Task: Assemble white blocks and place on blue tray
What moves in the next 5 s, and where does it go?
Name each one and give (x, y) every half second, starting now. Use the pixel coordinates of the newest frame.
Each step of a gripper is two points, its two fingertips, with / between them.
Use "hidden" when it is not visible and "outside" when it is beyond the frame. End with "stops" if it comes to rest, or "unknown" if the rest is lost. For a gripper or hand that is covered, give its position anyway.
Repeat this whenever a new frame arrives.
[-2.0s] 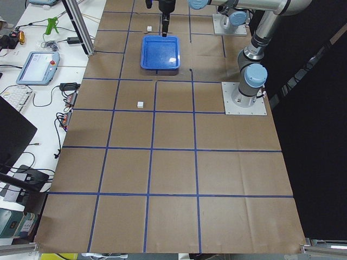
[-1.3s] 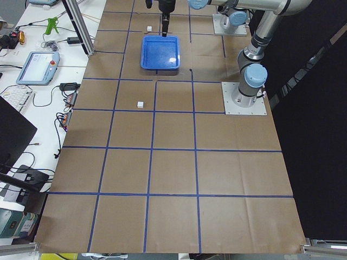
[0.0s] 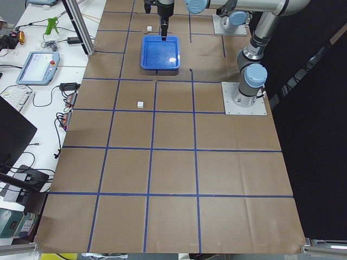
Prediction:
small white block: (140, 105) (140, 105) (140, 105) (140, 105) (140, 105) (140, 105) (143, 92) (147, 73) (151, 55) (155, 53) (159, 52)
robot's left gripper: (164, 42)/(164, 31) (149, 70)/(151, 58) (136, 96)/(138, 84) (136, 111)/(137, 99) (139, 113)/(140, 102) (140, 111)/(141, 104) (140, 106)/(141, 101) (141, 80)/(143, 76) (150, 58)/(154, 56) (157, 54)/(162, 53) (159, 53)/(164, 52)
robot's right gripper: outside outside outside outside outside outside outside/(151, 1) (160, 11)/(148, 11) (157, 21)/(146, 20) (156, 27)/(145, 26) (156, 30)/(146, 29)

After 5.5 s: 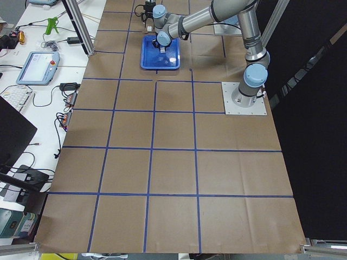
small white block: (149, 29) (149, 29) (148, 27) (145, 23) (151, 30) (156, 38) (160, 44) (161, 47) (161, 48) stops
robot's left gripper: (161, 52)/(165, 51) (161, 52)/(166, 52) (157, 49)/(169, 48) (158, 41)/(170, 40) (164, 34)/(177, 31) (168, 38)/(180, 30) (169, 41)/(172, 30) stops
robot's right gripper: (154, 30)/(146, 29) (152, 30)/(147, 29) (151, 29)/(147, 29) (149, 25)/(144, 24) (153, 30)/(149, 29) (160, 40)/(155, 40) (163, 46)/(158, 45) (163, 48)/(159, 47) (164, 49)/(159, 48) stops

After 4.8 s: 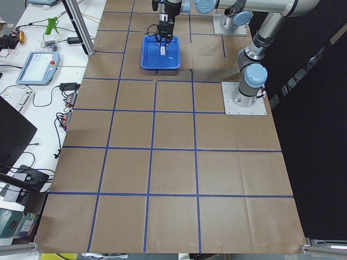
robot's right gripper: (165, 50)/(161, 49) (165, 50)/(161, 49) (165, 50)/(161, 49) (166, 50)/(161, 50) (166, 50)/(160, 49) (167, 48)/(157, 46) (166, 39)/(154, 38) (164, 24)/(152, 22) (163, 6)/(154, 2) outside outside

